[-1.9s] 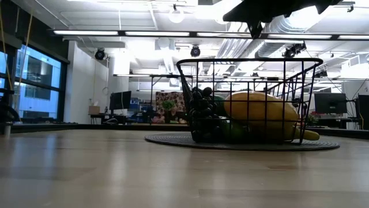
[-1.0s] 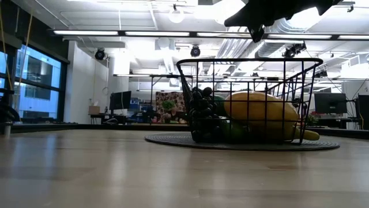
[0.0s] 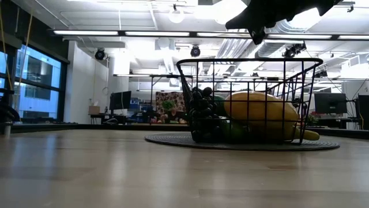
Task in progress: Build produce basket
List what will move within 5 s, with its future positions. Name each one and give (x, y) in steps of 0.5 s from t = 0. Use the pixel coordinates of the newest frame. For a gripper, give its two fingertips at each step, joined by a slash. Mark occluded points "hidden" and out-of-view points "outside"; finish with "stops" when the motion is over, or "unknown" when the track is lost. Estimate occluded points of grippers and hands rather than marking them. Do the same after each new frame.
green lime: hidden hidden hidden (47, 25) hidden (149, 0) (153, 1) (195, 31) (234, 71) (233, 86) (228, 88)
robot's left gripper: outside outside outside (52, 47)/(67, 23) outside outside outside (192, 23)/(198, 6) (233, 67)/(245, 59) (231, 80)/(243, 74) (225, 73)/(240, 65)
robot's right gripper: (227, 26)/(227, 26) (227, 26)/(227, 26) (227, 26)/(227, 26) (227, 27)/(227, 27) (223, 5)/(223, 5) outside outside outside outside stops

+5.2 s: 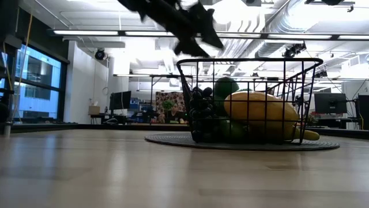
robot's left gripper: (211, 58)/(224, 51) outside outside outside outside outside (92, 24)/(92, 24) (92, 36)/(92, 36) stops
robot's right gripper: outside outside outside outside outside outside outside outside outside (286, 4)/(286, 4) (282, 36)/(282, 36)

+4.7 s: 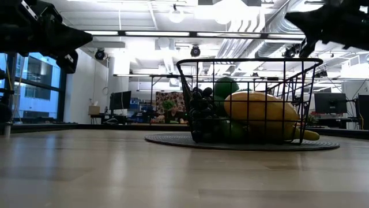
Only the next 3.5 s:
robot's right gripper: (285, 15)/(285, 15) (280, 57)/(280, 57) (284, 75)/(284, 75) stops

